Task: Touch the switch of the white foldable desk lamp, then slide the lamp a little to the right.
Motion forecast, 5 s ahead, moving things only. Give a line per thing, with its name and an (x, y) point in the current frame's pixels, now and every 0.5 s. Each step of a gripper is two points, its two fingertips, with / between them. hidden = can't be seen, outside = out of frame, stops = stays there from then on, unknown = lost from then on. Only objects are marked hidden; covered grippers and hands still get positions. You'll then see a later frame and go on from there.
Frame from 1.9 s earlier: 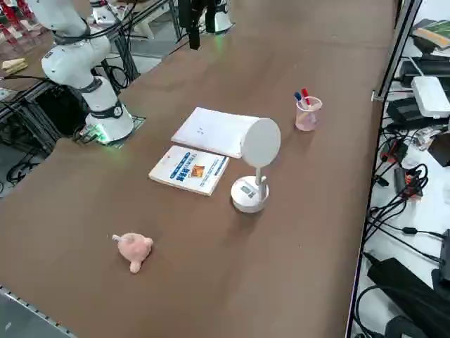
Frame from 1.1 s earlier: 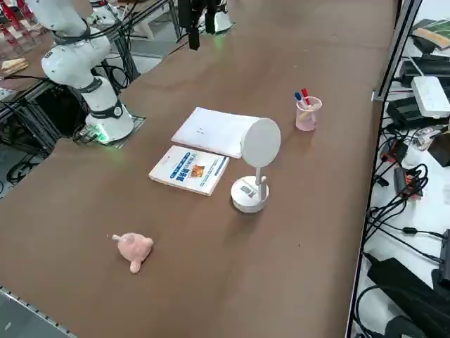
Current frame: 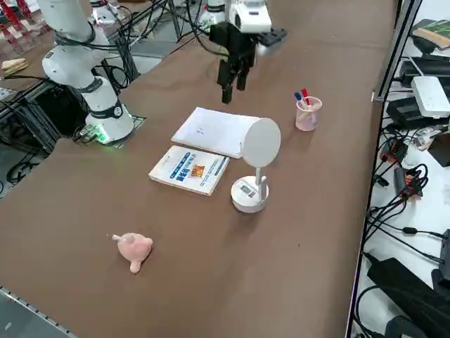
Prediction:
gripper: (226, 103)/(241, 90) (234, 126)/(249, 115) (243, 142)/(257, 134) (247, 156)/(259, 148) (252, 166)/(263, 158) (254, 172)/(265, 165) (252, 176)/(262, 169) (252, 179)/(262, 171) (252, 179)/(262, 171) (252, 181)/(263, 173) (252, 183)/(262, 175)

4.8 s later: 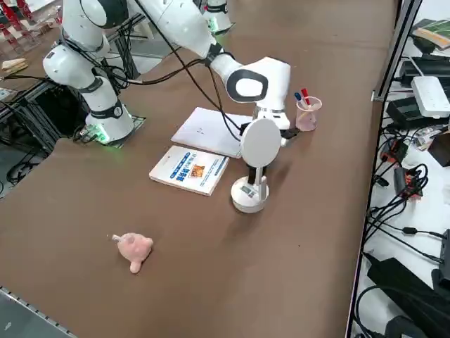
gripper: (251, 183)/(262, 175) (252, 183)/(263, 174) (254, 182)/(265, 172) (256, 182)/(267, 173) (256, 184)/(268, 174) (258, 183)/(270, 172) (258, 183)/(270, 172) (259, 181)/(272, 170) (259, 166)/(274, 156) (256, 152)/(271, 144) (259, 135)/(273, 128)

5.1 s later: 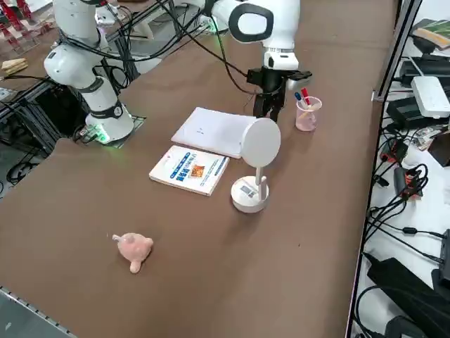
gripper: (260, 134)/(273, 126) (263, 133)/(268, 124) (276, 127)/(268, 120) (285, 122)/(268, 119) (279, 131)/(260, 126) (272, 142)/(250, 135) (274, 152)/(250, 146) (285, 156)/(257, 152) (289, 166)/(260, 162) (281, 178)/(253, 173) (274, 183)/(251, 178)

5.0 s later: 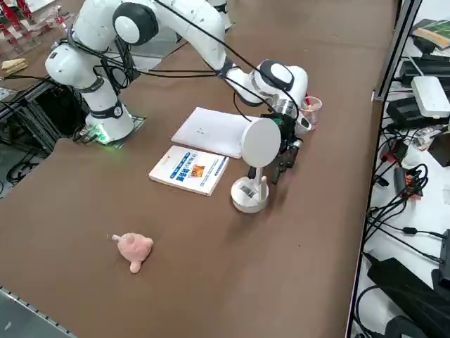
white foldable desk lamp: (257, 164) (254, 166) (252, 168) (244, 167) (234, 167) (221, 171) (212, 175) (207, 177) (208, 178) (210, 180) (212, 181)
gripper: (274, 183)/(251, 178) (266, 185)/(255, 182) (261, 184)/(257, 183) (259, 183)/(255, 181) (244, 184)/(240, 182) (231, 190)/(227, 188) (221, 196)/(218, 193) (217, 196)/(215, 193) (218, 197)/(215, 193) stops

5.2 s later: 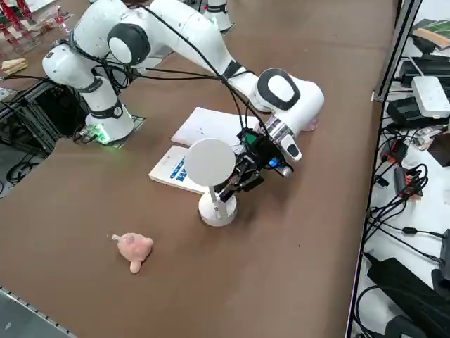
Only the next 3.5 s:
gripper: (221, 199)/(215, 192) (229, 198)/(220, 188) (250, 186)/(234, 173) (272, 155)/(253, 145) (265, 120)/(254, 106) (244, 82)/(242, 68) (231, 61)/(234, 45) (218, 46)/(228, 31)

